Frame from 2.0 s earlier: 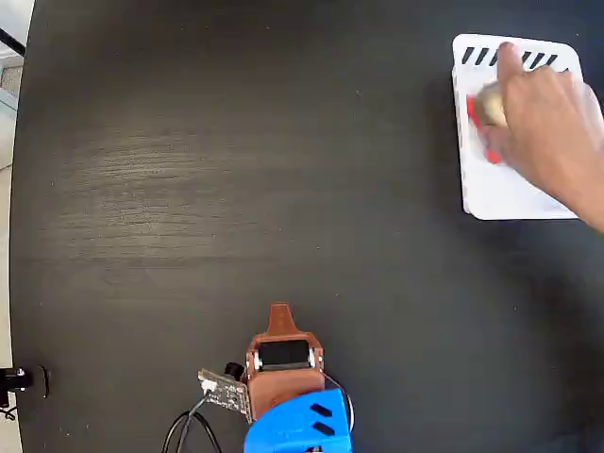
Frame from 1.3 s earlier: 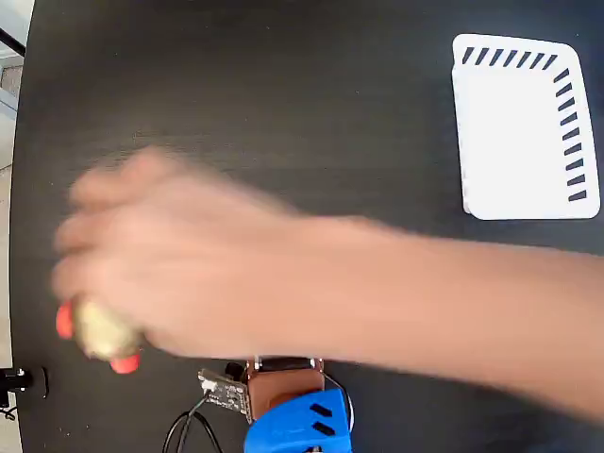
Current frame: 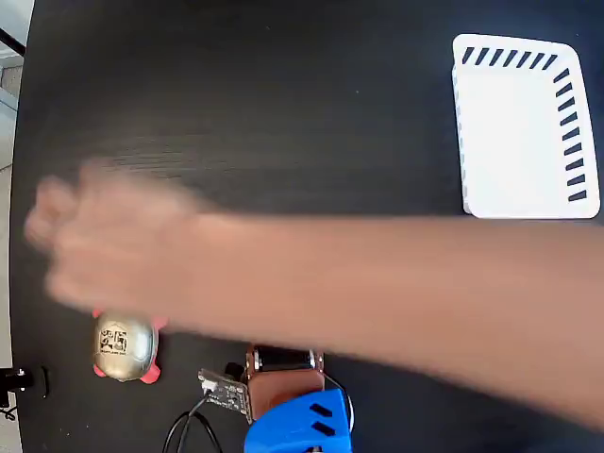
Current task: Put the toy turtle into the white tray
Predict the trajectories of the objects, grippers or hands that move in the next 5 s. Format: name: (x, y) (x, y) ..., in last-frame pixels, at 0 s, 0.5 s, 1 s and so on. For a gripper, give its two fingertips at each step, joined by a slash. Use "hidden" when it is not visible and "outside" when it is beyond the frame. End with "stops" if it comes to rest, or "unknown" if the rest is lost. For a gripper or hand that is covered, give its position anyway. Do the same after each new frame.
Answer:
brown robot gripper: (279, 304)/(280, 310) (279, 304)/(280, 310) (279, 304)/(280, 310) (279, 304)/(280, 310) (279, 304)/(280, 310) (279, 304)/(280, 310) (279, 304)/(280, 310) (268, 304)/(269, 310) (231, 305)/(234, 311) (176, 311)/(181, 318) (123, 326)/(131, 334)

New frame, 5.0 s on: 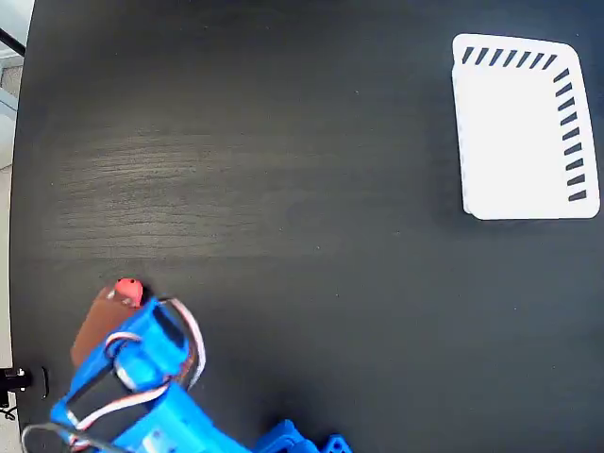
red toy turtle with gold shell: (127, 333) (127, 333) (127, 333) (127, 333) (127, 333) (128, 333) (128, 333) (131, 335) (130, 336) (113, 290) (211, 154)
brown robot gripper: (123, 326)/(131, 334) (107, 332)/(143, 355) (94, 321)/(151, 350) (91, 325)/(152, 352) (89, 329)/(152, 354) (91, 328)/(155, 351) (94, 326)/(157, 348) (104, 326)/(156, 350) (104, 327)/(153, 354) (86, 277)/(134, 312) (191, 129)/(218, 182)

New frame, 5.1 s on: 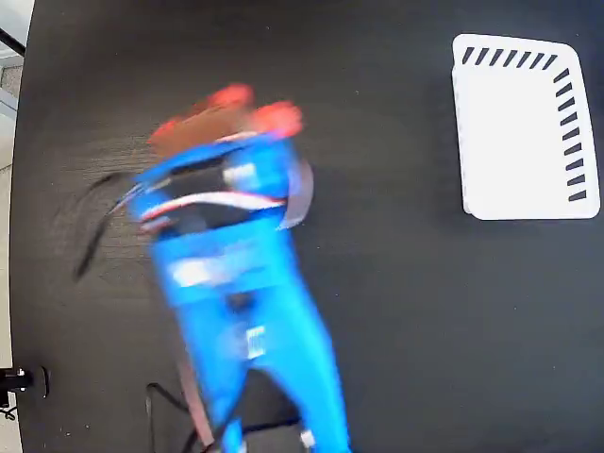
red toy turtle with gold shell: (225, 135) (412, 86) (527, 103) (532, 108) (536, 114) (527, 118) (518, 123) stops
brown robot gripper: (206, 109)/(230, 163) (425, 52)/(408, 112) (554, 82)/(515, 126) (559, 89)/(519, 131) (563, 95)/(522, 135) (564, 93)/(520, 136) (566, 91)/(517, 138) (553, 86)/(519, 127) (421, 82)/(410, 108) (249, 166)/(251, 176) (251, 250)/(252, 258)

